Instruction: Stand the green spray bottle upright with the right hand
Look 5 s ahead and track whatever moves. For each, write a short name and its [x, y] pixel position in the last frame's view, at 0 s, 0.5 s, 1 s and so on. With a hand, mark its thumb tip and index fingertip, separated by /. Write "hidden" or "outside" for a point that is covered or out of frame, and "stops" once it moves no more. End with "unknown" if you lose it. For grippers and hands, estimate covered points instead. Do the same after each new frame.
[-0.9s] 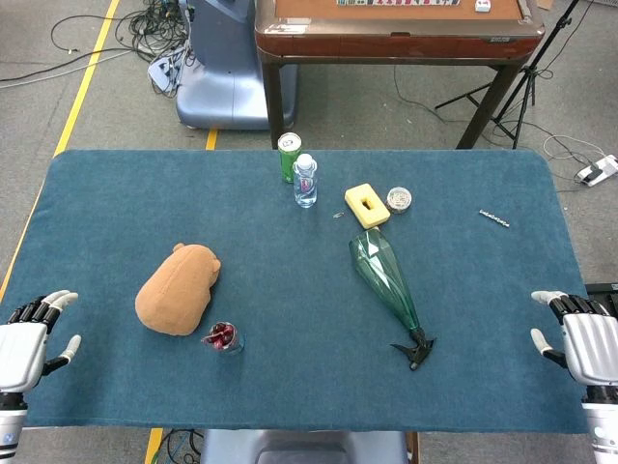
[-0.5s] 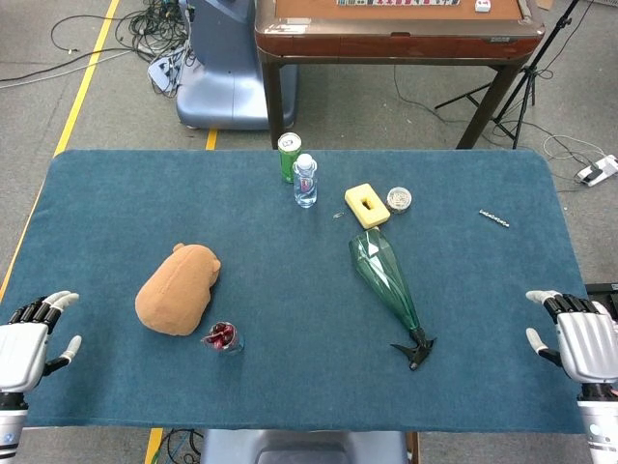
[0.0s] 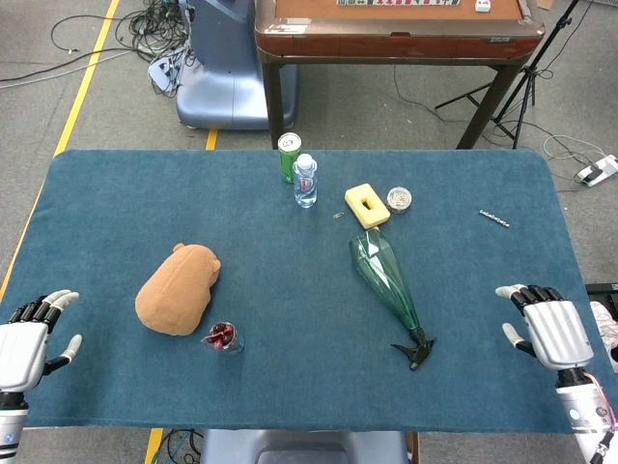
green spray bottle: [387, 288] [387, 288] [387, 288] [362, 293] [352, 294] [350, 295] [353, 297] [368, 298] [391, 297] stops
left hand: [79, 336]/[78, 294] [79, 338]/[79, 299] [79, 339]/[79, 304] [77, 342]/[77, 308] [73, 343]/[73, 310] [64, 347]/[62, 313] [54, 352]/[52, 318] [57, 352]/[55, 318] [64, 351]/[63, 317] stops
right hand: [505, 326]/[496, 291] [480, 326]/[463, 290] [452, 324]/[429, 294] [414, 327]/[388, 302] [383, 315]/[354, 290] [327, 302]/[294, 282] [304, 290]/[273, 272] [337, 277]/[309, 257] [388, 270]/[361, 248] [382, 273]/[349, 247] [375, 319]/[343, 305]

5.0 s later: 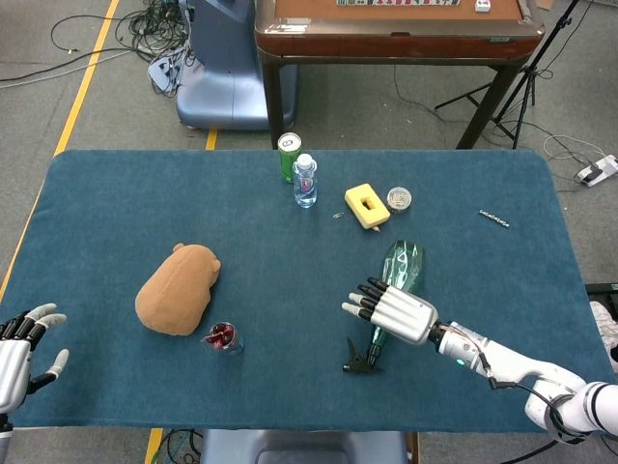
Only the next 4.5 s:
green spray bottle: [393, 295] [393, 295] [392, 292] [386, 278] [383, 273] [386, 269] [391, 266] [395, 264] stops
left hand: [66, 351]/[66, 317] [64, 353]/[63, 320] [63, 353]/[62, 320] [64, 352]/[64, 318] [67, 351]/[67, 318] [67, 352]/[67, 319] [69, 352]/[68, 319] [72, 349]/[72, 316] [74, 345]/[75, 313] [80, 339]/[81, 306]
right hand: [375, 319]/[343, 305] [373, 323]/[348, 316] [373, 319]/[357, 318] [369, 305]/[356, 293] [377, 288]/[368, 260] [383, 278]/[375, 253] [390, 278]/[380, 243] [400, 282]/[392, 230] [418, 285]/[415, 225] [500, 299]/[497, 248]

